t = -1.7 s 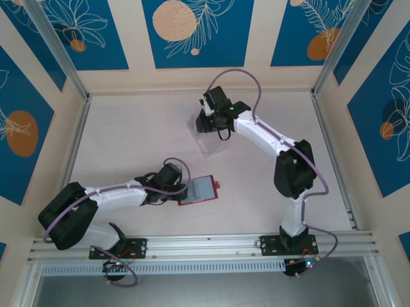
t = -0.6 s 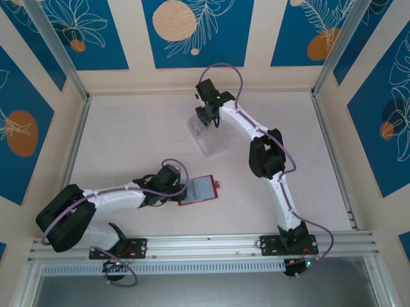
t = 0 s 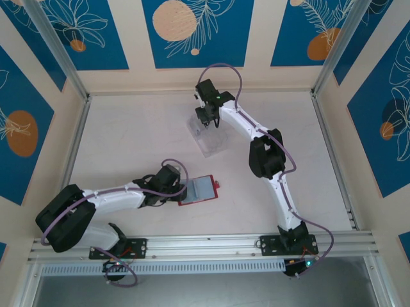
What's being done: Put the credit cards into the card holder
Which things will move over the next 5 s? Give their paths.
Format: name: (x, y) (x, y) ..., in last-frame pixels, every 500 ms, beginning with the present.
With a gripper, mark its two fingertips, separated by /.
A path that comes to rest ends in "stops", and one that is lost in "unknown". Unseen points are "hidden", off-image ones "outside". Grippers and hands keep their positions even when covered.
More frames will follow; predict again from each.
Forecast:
black credit card: (203, 118) (200, 117) (202, 110) (205, 132) (204, 158) (200, 172) (197, 182) (197, 184) (198, 185) (199, 187) (199, 189)
robot's right gripper: (204, 116)/(207, 115) (203, 117)/(203, 116) (202, 111)/(202, 111) (208, 117)/(209, 117) (208, 172)/(209, 172) (202, 176)/(202, 176) (201, 182)/(201, 182) (201, 182)/(201, 182) (202, 184)/(203, 184) (205, 186)/(205, 186) (203, 188)/(204, 189)

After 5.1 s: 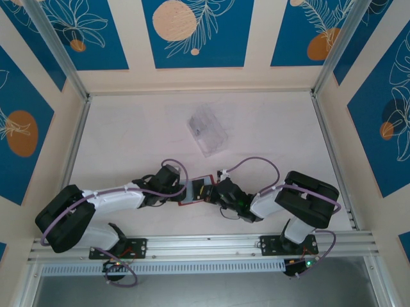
black credit card: (199, 189) (195, 191) (193, 190) (190, 189) (187, 190) stops
robot's right gripper: (203, 189)/(203, 189) (200, 190)/(201, 190) (197, 188)/(198, 188) (193, 188)/(194, 188) (189, 191)/(196, 191) (195, 179)/(196, 179) (197, 186)/(197, 186) (194, 188)/(194, 188) (189, 186)/(190, 186) (198, 174)/(203, 174) (200, 180)/(208, 178)

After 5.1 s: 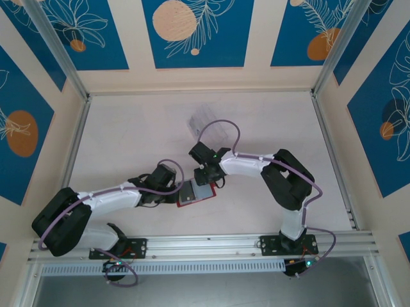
robot's left gripper: (172, 195)/(176, 195) (172, 195)/(176, 195) (172, 195)/(176, 195) (172, 195)/(176, 195) (173, 194)/(178, 194) (174, 193)/(179, 193) (173, 193)/(178, 194) (169, 192)/(176, 193) (168, 191)/(177, 192) (173, 188)/(183, 189) (175, 189)/(183, 190)
robot's right gripper: (201, 180)/(208, 178) (200, 179)/(209, 175) (199, 181)/(207, 177) (201, 180)/(202, 179) (202, 179)/(202, 179) (186, 184)/(191, 183) (185, 173)/(192, 173) (193, 181)/(195, 181) (184, 188)/(188, 188) (198, 166)/(203, 166) (205, 148)/(214, 148)

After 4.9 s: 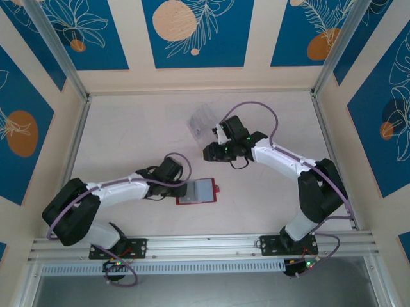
white patterned credit card: (195, 127) (195, 127) (195, 127) (195, 127) (195, 127) (195, 127) (194, 127) hidden hidden hidden (201, 178)
robot's right gripper: (205, 157)/(213, 157) (200, 127)/(208, 126) (189, 123)/(195, 120) (193, 122)/(198, 119) (193, 122)/(198, 119) (192, 123)/(196, 121) (193, 125)/(194, 124) (193, 126)/(193, 125) (191, 120)/(191, 120) (198, 110)/(198, 110) (205, 169)/(206, 169)

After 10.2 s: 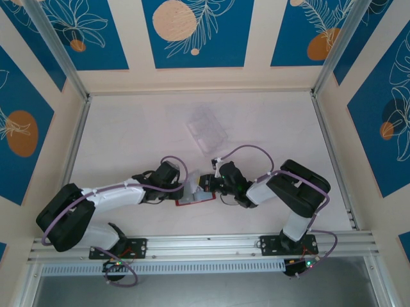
white patterned credit card: (195, 181) (197, 186) (197, 189) (193, 190) (193, 189) (191, 190) (189, 191) (190, 193) (191, 193) (190, 193) (187, 193)
robot's right gripper: (199, 180)/(199, 180) (200, 185)/(201, 185) (200, 189)/(201, 189) (198, 189)/(198, 189) (197, 186)/(198, 186) (195, 188)/(195, 188) (190, 189)/(192, 189) (194, 193)/(201, 193) (199, 187)/(199, 187) (198, 192)/(198, 192) (194, 193)/(195, 193)

